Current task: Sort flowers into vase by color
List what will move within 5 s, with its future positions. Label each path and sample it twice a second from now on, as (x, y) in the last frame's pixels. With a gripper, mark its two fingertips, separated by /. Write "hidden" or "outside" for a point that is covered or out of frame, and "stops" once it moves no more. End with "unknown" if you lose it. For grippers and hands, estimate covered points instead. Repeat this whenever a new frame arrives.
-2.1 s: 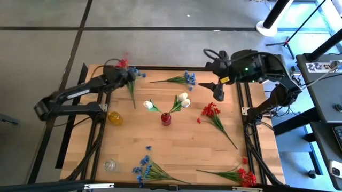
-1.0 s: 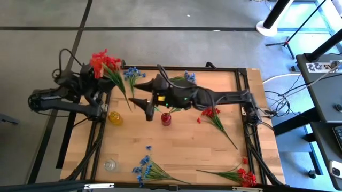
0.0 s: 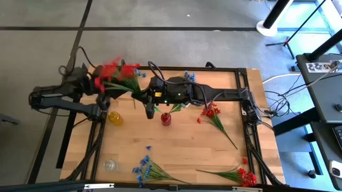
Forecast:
red flower bunch: (120, 82) (124, 83) (124, 82) (125, 79) (123, 79) (102, 86) (96, 94) (99, 96) (101, 102) (102, 105) (110, 114)
robot's left gripper: (131, 84)/(129, 89) (129, 90)/(125, 97) (139, 88)/(136, 96) (137, 80)/(135, 87) (129, 84)/(129, 85) (107, 87)/(107, 88) (98, 93)/(98, 94) (106, 96)/(106, 97) (106, 103)/(105, 106) (103, 106)/(102, 111) (96, 111)/(96, 116)
robot's right gripper: (132, 95)/(132, 94) (137, 99)/(137, 98) (136, 98)/(136, 97) (137, 97)/(137, 96) (137, 101)/(139, 95) (139, 103)/(142, 93) (143, 112)/(147, 103) (143, 112)/(148, 102) (144, 111)/(149, 101) (145, 109)/(150, 99) (147, 110)/(151, 100)

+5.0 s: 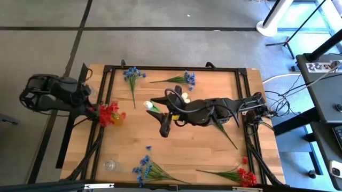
red flower bunch: (215, 119) (215, 119) (215, 119) (215, 119) (215, 119) (213, 110) (206, 73) (177, 74) (166, 78) (161, 78) (154, 76)
single white tulip: (153, 108) (153, 108) (153, 108) (153, 108) (153, 108) (153, 108) (153, 108) (160, 117) (162, 119) stops
pair of white tulips: (179, 104) (179, 104) (179, 104) (179, 104) (179, 104) (179, 104) (179, 104) (160, 107) (155, 107) stops
robot's left gripper: (96, 111)/(96, 116) (88, 80)/(84, 85) (97, 79)/(94, 84) (102, 79)/(100, 84) (102, 77)/(100, 82) (98, 74)/(95, 80) (96, 67)/(91, 75) (128, 68)/(125, 78) (139, 71)/(135, 81) (152, 77)/(145, 86) (159, 83)/(153, 91)
robot's right gripper: (147, 110)/(151, 100) (171, 88)/(178, 81) (204, 87)/(211, 82) (212, 114)/(218, 110) (208, 119)/(217, 115) (210, 112)/(211, 111) (208, 73)/(208, 73) (171, 74)/(171, 74) (165, 78)/(165, 78) (158, 83)/(158, 83) (153, 80)/(153, 80)

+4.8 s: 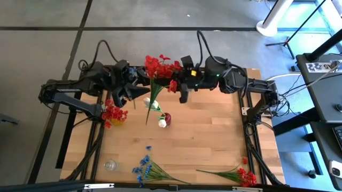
red flower bunch: (158, 79) (147, 72) (136, 66) (129, 62) (126, 57) (108, 59) (93, 69) (97, 80) (102, 86) (106, 91) (110, 95)
robot's left gripper: (155, 82)/(149, 90) (160, 86)/(158, 90) (145, 85)/(145, 86) (137, 72)/(137, 73) (136, 64)/(136, 65) (115, 63)/(115, 63) (96, 82)/(96, 83) (105, 86)/(105, 87) (109, 94)/(109, 94) (115, 96)/(115, 96) (119, 98)/(119, 98)
robot's right gripper: (154, 81)/(154, 81) (153, 81)/(153, 80) (167, 76)/(166, 67) (192, 96)/(189, 82) (229, 94)/(224, 82) (223, 98)/(221, 88) (200, 101)/(200, 93) (186, 95)/(187, 89) stops

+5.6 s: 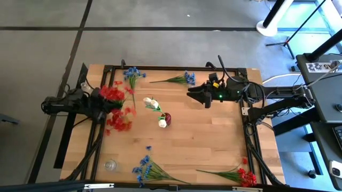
red flower bunch: (119, 121) (112, 132) (107, 135) (106, 137) stops
red flower bunch: (114, 99) (120, 108) (119, 110) (116, 115) (113, 118) (109, 121) (108, 121) (110, 120) (114, 117) (114, 119) (112, 121)
yellow glass vase: (121, 123) (123, 130) (120, 134) stops
robot's left gripper: (122, 107)/(121, 107) (125, 114)/(124, 114) (123, 119)/(122, 120) (117, 125)/(117, 126) (119, 122)/(116, 125) (113, 128)/(107, 130) (114, 124)/(109, 127) (115, 123)/(110, 127) (120, 117)/(116, 121) (117, 119)/(112, 125) (114, 119)/(109, 125)

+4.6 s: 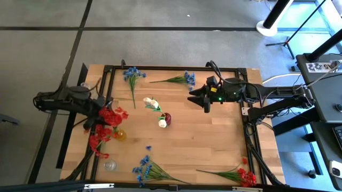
red flower bunch: (233, 175) (233, 175) (233, 175) (233, 175) (233, 175) (233, 175) (233, 175) (233, 175) (233, 175) (228, 169) (220, 159)
robot's left gripper: (118, 120)/(113, 126) (112, 119)/(107, 125) (107, 119)/(104, 125) (108, 123)/(106, 128) (99, 123)/(98, 129) (99, 112)/(97, 118) (118, 84)/(115, 91) (120, 84)/(117, 91) stops
robot's right gripper: (187, 98)/(189, 93) (187, 98)/(189, 93) (187, 99)/(189, 93) (188, 100)/(189, 94) (188, 100)/(190, 94) (188, 101)/(190, 95) (184, 118)/(187, 113) (212, 163)/(217, 157) (220, 174)/(228, 173) (232, 183)/(240, 180) (230, 163)/(235, 158)

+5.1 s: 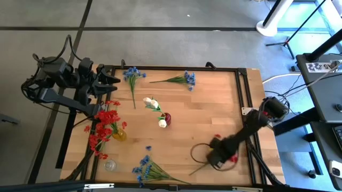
red flower bunch: (218, 157) (207, 141) (205, 139) (200, 137) (196, 133) (194, 132) (193, 131) (192, 134) (191, 131) (181, 101) (163, 82)
robot's left gripper: (121, 82)/(118, 89) (121, 82)/(118, 89) (121, 82)/(118, 89) (121, 82)/(118, 89) (121, 82)/(118, 89) (121, 82)/(118, 89) (121, 82)/(118, 89) (114, 84)/(109, 90) (111, 82)/(105, 89) (122, 77)/(117, 86) (148, 89)/(143, 99)
robot's right gripper: (224, 158)/(228, 152) (211, 136)/(216, 129) (203, 143)/(211, 144) (200, 136)/(207, 138) (193, 133)/(200, 130) (192, 131)/(199, 131) (191, 131)/(197, 130) (186, 129)/(187, 129) (194, 137)/(195, 137) (176, 99)/(176, 99) (160, 89)/(160, 88)

